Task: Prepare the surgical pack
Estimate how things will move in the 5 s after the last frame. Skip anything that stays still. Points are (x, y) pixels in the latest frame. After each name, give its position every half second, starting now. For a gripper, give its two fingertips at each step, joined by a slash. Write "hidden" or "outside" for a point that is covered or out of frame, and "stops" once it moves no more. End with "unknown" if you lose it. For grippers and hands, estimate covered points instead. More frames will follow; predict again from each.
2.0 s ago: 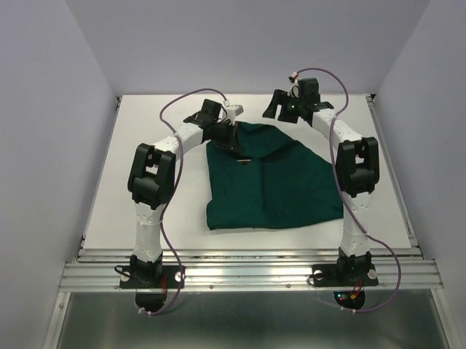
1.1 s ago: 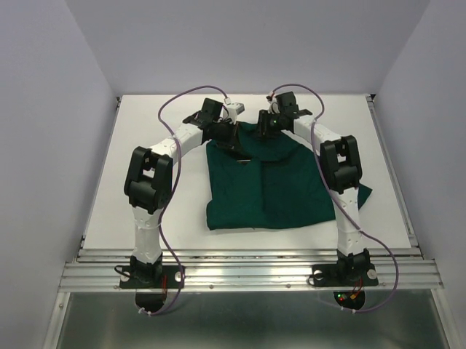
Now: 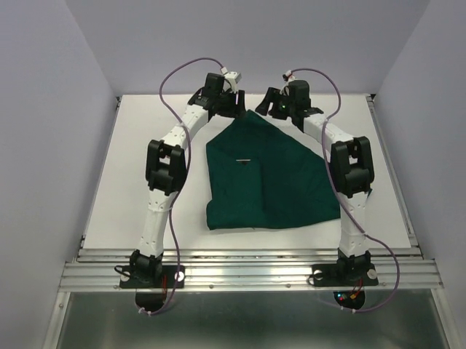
left gripper: (237, 119)/(245, 116) (226, 125)/(233, 124) (233, 113)/(241, 111) (233, 116)/(240, 114) (232, 119)/(240, 117) (229, 126)/(235, 123) (213, 136)/(218, 134) (210, 140)/(216, 137) (208, 141)/(212, 138) (209, 146)/(212, 144) (210, 154)/(215, 152)
right gripper: (256, 111)/(269, 116) (258, 113)/(271, 117) (256, 117)/(266, 122) (256, 117)/(267, 122) (257, 116)/(268, 122) (258, 116)/(269, 121) (250, 111)/(260, 118) (245, 122)/(254, 127) (246, 126)/(255, 130) stops

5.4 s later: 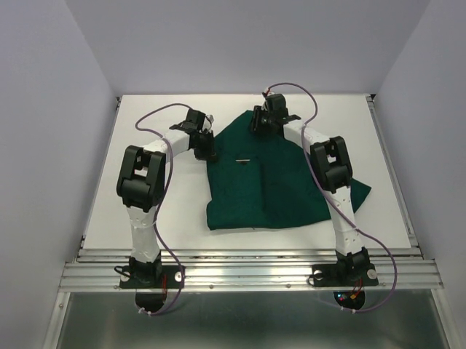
left gripper: (212, 161)/(216, 159) (213, 157)/(218, 155) (216, 156)/(220, 153) (221, 160)/(225, 158) (220, 156)/(224, 154) (215, 153)/(219, 151) (212, 157)/(216, 155) (210, 156)/(215, 154) (207, 152)/(211, 150) stops
right gripper: (249, 129)/(257, 134) (248, 131)/(257, 135) (249, 132)/(257, 136) (250, 135)/(259, 138) (246, 128)/(256, 131) (245, 122)/(256, 124) (246, 125)/(257, 128) (247, 126)/(258, 128) (247, 121)/(258, 123) stops

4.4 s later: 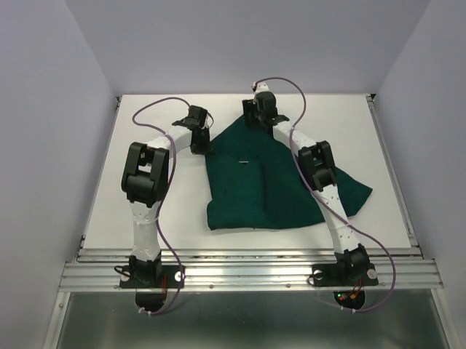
dark green surgical drape: (273, 180) (273, 179) (272, 176) (273, 176) (273, 186) (277, 192) (280, 193) stops
left gripper: (208, 154)/(212, 152) (208, 154)/(212, 152) (206, 149)/(210, 147) (201, 136)/(207, 133) (200, 144)/(208, 140) (199, 151)/(209, 148) (200, 158)/(210, 155) (201, 165)/(209, 163) (202, 170)/(207, 167) (201, 166)/(212, 163) (202, 168)/(213, 164)
right gripper: (246, 124)/(257, 126) (251, 124)/(254, 126) (254, 113)/(257, 115) (256, 121)/(259, 122) (258, 154)/(261, 156) (261, 185)/(266, 189) (258, 198)/(266, 204) (263, 200)/(272, 207) (273, 204)/(283, 211) (269, 211)/(280, 218) (273, 207)/(280, 213)

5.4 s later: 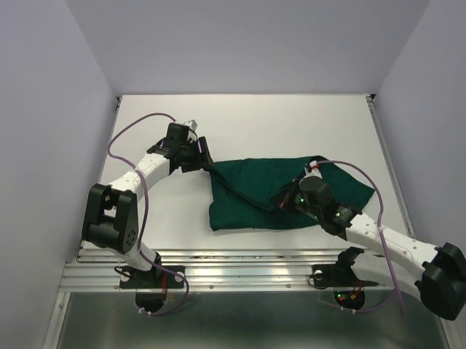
dark green surgical drape: (281, 193) (285, 197) (287, 199) (287, 199) (287, 199) (287, 199) (287, 199) (285, 195) (279, 186) (279, 182) (280, 182)
left gripper: (203, 169)/(213, 166) (208, 169)/(214, 165) (213, 166)/(217, 163) (218, 165)/(223, 162) (220, 175)/(225, 172) (214, 179)/(218, 177) (214, 182)/(218, 179) (220, 178)/(224, 175) (223, 158)/(227, 155) (218, 149)/(222, 145) (208, 146)/(212, 141)
right gripper: (276, 204)/(280, 208) (277, 214)/(282, 218) (278, 219)/(283, 223) (278, 214)/(284, 220) (279, 211)/(283, 215) (278, 212)/(282, 215) (275, 206)/(279, 210) (267, 200)/(270, 202) (262, 187)/(266, 189) (286, 175)/(290, 177) (290, 170)/(294, 172)

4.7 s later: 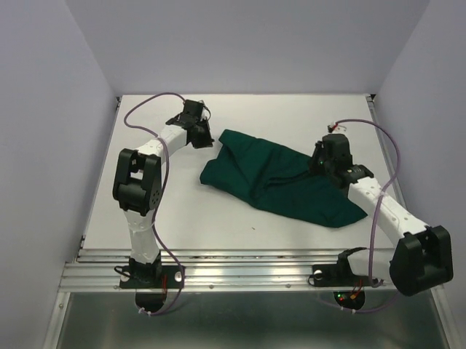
dark green surgical drape: (280, 182) (280, 182) (282, 184) (282, 185) (282, 185) (282, 185) (287, 173) (287, 169) stops
left gripper: (210, 147)/(214, 142) (208, 145)/(211, 140) (204, 143)/(208, 138) (202, 142)/(205, 137) (202, 142)/(206, 137) (202, 142)/(206, 137) (202, 143)/(205, 138) (200, 143)/(204, 138) (201, 147)/(205, 142) (202, 151)/(205, 147) (202, 155)/(206, 151)
right gripper: (309, 170)/(313, 173) (277, 169)/(280, 172) (286, 167)/(290, 170) (298, 165)/(302, 168) (314, 164)/(318, 168) (319, 176)/(323, 179) (317, 159)/(321, 161) (327, 150)/(331, 153) (338, 158)/(346, 167) (350, 167)/(361, 180) (361, 175)/(376, 193)

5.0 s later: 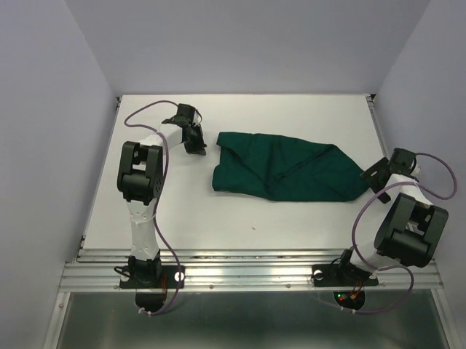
dark green surgical drape: (287, 169) (285, 168) (283, 167) (277, 165) (269, 162) (264, 161) (261, 163) (261, 163) (255, 167) stops
left gripper: (202, 155)/(206, 151) (215, 155)/(218, 152) (227, 156)/(230, 152) (233, 157)/(236, 154) (234, 159)/(238, 155) (235, 159)/(239, 156) (232, 163)/(237, 159) (217, 161)/(221, 158) (194, 152)/(198, 149) (192, 166)/(200, 157) (207, 178)/(213, 169)
right gripper: (361, 175)/(376, 193) (351, 162)/(362, 173) (342, 148)/(347, 153) (307, 139)/(310, 141) (256, 133)/(259, 134) (232, 129)/(235, 131) (230, 135)/(233, 137) (229, 136)/(232, 137) (207, 159)/(215, 158) (233, 152)/(245, 153) (273, 147)/(284, 151)

